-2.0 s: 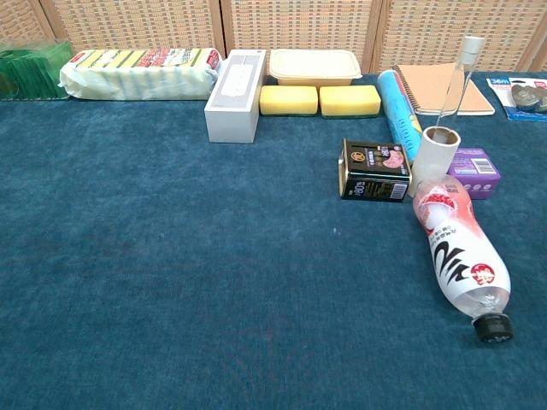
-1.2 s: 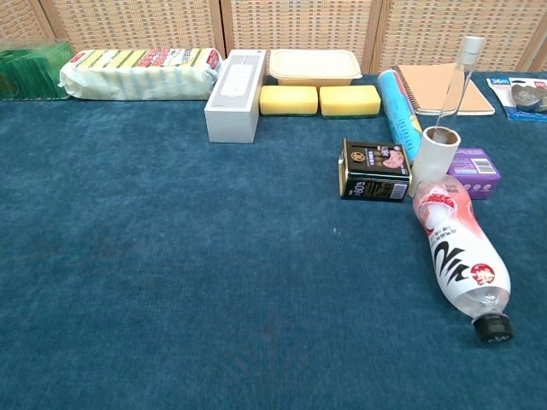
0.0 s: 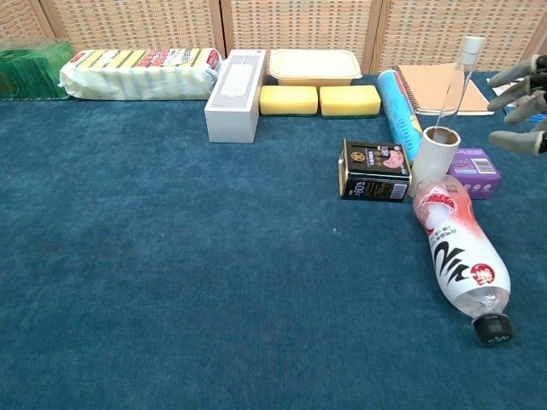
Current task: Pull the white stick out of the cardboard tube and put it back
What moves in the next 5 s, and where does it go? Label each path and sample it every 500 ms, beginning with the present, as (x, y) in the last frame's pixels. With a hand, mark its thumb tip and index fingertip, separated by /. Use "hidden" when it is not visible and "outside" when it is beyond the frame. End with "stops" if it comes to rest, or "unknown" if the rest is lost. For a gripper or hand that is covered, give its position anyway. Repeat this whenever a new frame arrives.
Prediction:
clear test tube with white cap: (453, 97) (453, 97) (450, 97) (450, 97) (440, 98) (426, 100) (426, 100) (426, 100) (423, 102) (424, 106) (422, 102)
five-fingered robot hand: (491, 138)/(490, 83) (479, 129)/(480, 77) (463, 130)/(462, 79) (452, 128)/(454, 83) (437, 125)/(439, 86) (419, 128)/(422, 90) (422, 114)/(426, 78) (419, 117)/(424, 89) (409, 123)/(415, 94) (407, 119)/(411, 92) (419, 109)/(424, 83)

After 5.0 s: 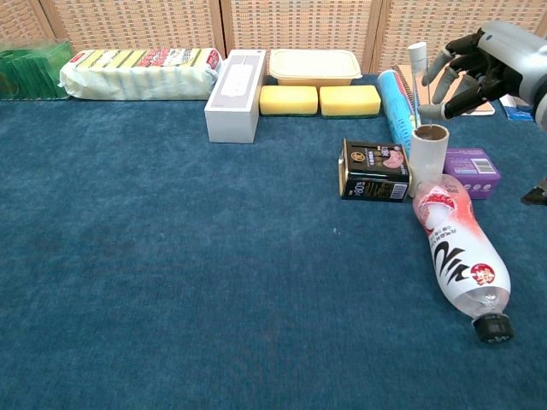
clear test tube with white cap: (422, 102) (418, 107) (417, 108) (419, 109) (419, 111) (417, 105) (424, 81) (439, 58) (457, 43) (496, 16) hidden
five-fingered robot hand: (419, 109)/(424, 83) (407, 119)/(413, 92) (407, 120)/(412, 95) (411, 120)/(417, 98) (409, 120)/(420, 100) (409, 114)/(419, 94) (413, 88)/(425, 67) (429, 52)/(443, 29) (444, 26)/(462, 1) outside outside

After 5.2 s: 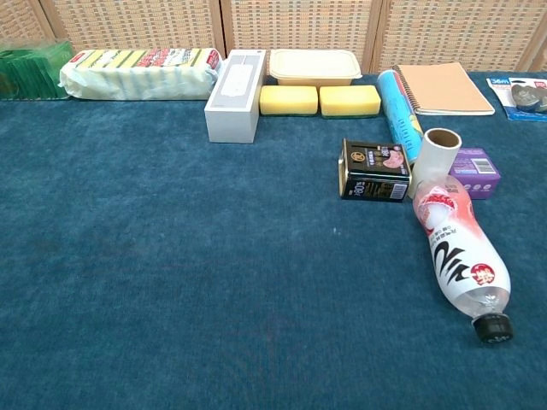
clear test tube with white cap: hidden hidden hidden hidden hidden hidden hidden (545, 126) (545, 116) (530, 80) (505, 32)

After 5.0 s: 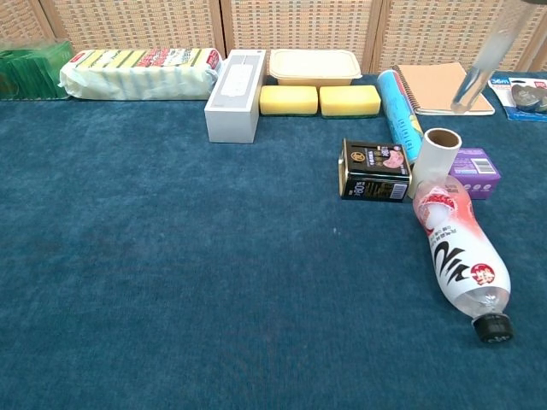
clear test tube with white cap: (505, 32) (468, 38) (448, 52) (461, 47) (466, 51) (469, 63) (470, 76) (457, 91) (445, 102) (442, 101) (449, 93)
five-fingered robot hand: (519, 0)/(536, 0) (467, 14)/(482, 0) (443, 36)/(458, 10) (456, 33)/(470, 5) (461, 41)/(474, 14) (463, 59)/(476, 33) (462, 78)/(473, 54) (448, 97)/(458, 75) (434, 110)/(444, 89) (431, 108)/(441, 88) (439, 97)/(449, 78)

